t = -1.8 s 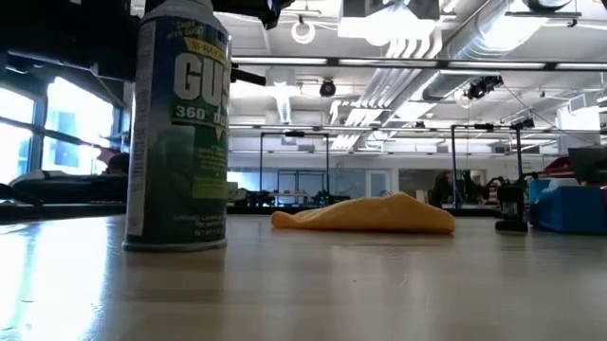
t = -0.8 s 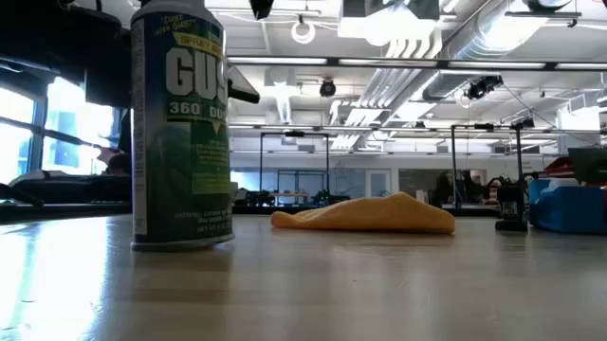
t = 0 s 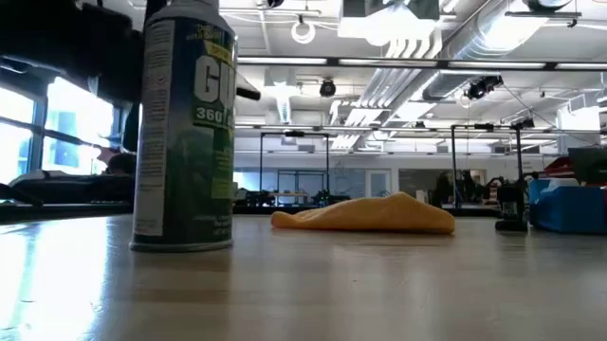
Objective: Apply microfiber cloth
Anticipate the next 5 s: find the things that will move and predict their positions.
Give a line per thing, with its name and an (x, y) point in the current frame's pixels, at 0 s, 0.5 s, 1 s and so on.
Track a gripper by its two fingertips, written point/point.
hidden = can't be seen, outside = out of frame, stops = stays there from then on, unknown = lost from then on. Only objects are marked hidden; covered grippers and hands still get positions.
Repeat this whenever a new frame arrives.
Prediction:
black smartphone: (212, 78) (204, 76) hidden hidden hidden hidden hidden hidden (193, 104) (199, 99) hidden
left gripper: (204, 68)/(204, 85) (197, 64)/(197, 81) (193, 62)/(193, 79) (191, 54)/(191, 71) (189, 52)/(189, 69) (188, 68)/(188, 85) (187, 78)/(187, 95) (186, 89)/(186, 106) (187, 93)/(187, 111) (191, 89)/(191, 106) (188, 76)/(188, 94)

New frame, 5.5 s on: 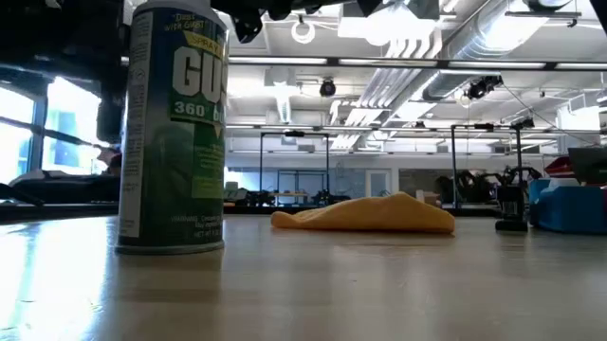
aerosol duster can: (175, 112) (177, 111) (174, 111) (172, 111) (171, 112) (183, 128) (199, 149) stops
orange microfiber cloth: (368, 215) (368, 215) (368, 215) (368, 215) (368, 215) (368, 215) (368, 215) (368, 215) (368, 215) (368, 215) (352, 188)
black smartphone: hidden (194, 63) hidden hidden (74, 71) (78, 59) (86, 39) (104, 18) (142, 2) (182, 8) (203, 13)
left gripper: (185, 64)/(185, 81) (188, 51)/(188, 68) (171, 45)/(171, 63) (131, 48)/(128, 62) (92, 51)/(85, 62) (77, 40)/(69, 48) (80, 21)/(73, 27) (91, 5)/(83, 11) outside outside (200, 3)/(194, 8)
right gripper: outside outside outside outside (129, 159)/(156, 159) (175, 178)/(194, 179) (252, 198)/(259, 198) (320, 173)/(325, 173) (355, 168)/(359, 169) (350, 197)/(357, 200) (346, 181)/(354, 181)

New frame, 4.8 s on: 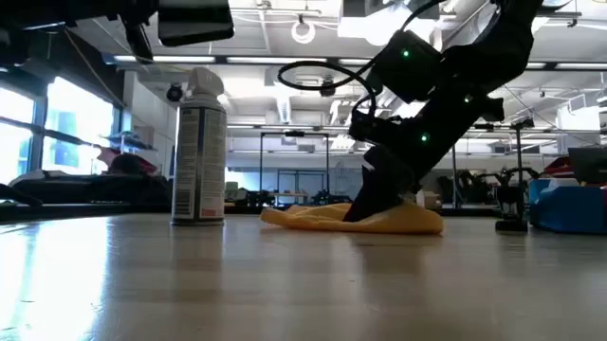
orange microfiber cloth: (355, 218) (347, 144) (308, 9) (295, 6) (283, 2) (275, 30) (280, 8) (273, 16) (270, 12) (260, 7) (242, 8)
black smartphone: (194, 11) (215, 16) (241, 24) (247, 24) (252, 24) (243, 17) (244, 17) (245, 23) (245, 26) stops
left gripper: (192, 2)/(186, 7) (212, 5)/(207, 10) (235, 11)/(230, 17) (239, 12)/(234, 18) (244, 12)/(238, 18) (235, 6)/(230, 11) (236, 6)/(231, 11) (238, 11)/(233, 17) (237, 13)/(233, 19) stops
right gripper: (343, 222)/(352, 219) (349, 121)/(357, 123) outside outside outside (296, 17)/(303, 19) outside outside outside outside outside

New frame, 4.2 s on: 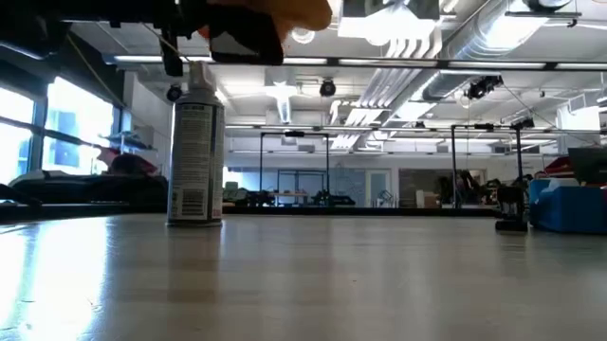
orange microfiber cloth: (270, 7) (252, 8) (234, 9) (223, 10) (233, 13) (232, 9) (203, 2) (183, 2) (226, 1) (286, 2) (295, 3)
black smartphone: (244, 26) (244, 28) (244, 30) (245, 31) (248, 31) (247, 28) (248, 10) (249, 2) stops

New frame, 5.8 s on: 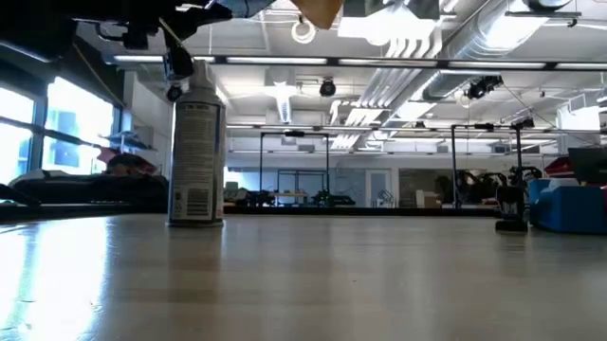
orange microfiber cloth: (317, 2) (301, 1) hidden hidden hidden hidden hidden hidden hidden hidden hidden

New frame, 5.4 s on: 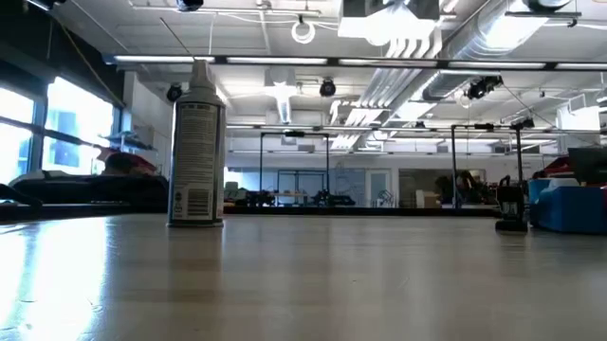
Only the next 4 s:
orange microfiber cloth: hidden hidden hidden hidden hidden hidden (390, 56) (413, 112) (341, 137)

